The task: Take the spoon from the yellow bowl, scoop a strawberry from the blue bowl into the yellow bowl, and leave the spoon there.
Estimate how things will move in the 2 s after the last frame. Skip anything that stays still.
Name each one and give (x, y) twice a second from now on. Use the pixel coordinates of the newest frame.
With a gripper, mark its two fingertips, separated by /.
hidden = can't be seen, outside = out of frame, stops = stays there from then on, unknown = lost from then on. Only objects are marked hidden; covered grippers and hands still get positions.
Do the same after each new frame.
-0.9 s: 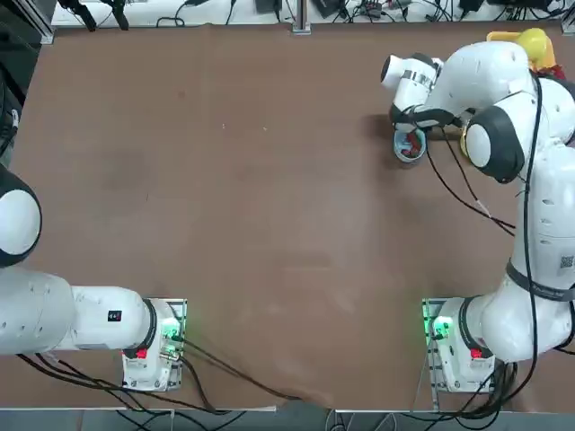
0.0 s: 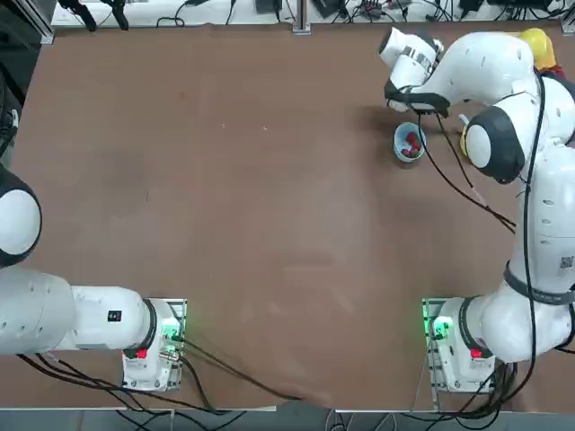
right gripper: (447, 117)/(477, 106) (447, 92)/(478, 82) (457, 62)/(489, 51) (474, 40)/(506, 34) (488, 30)/(521, 28)

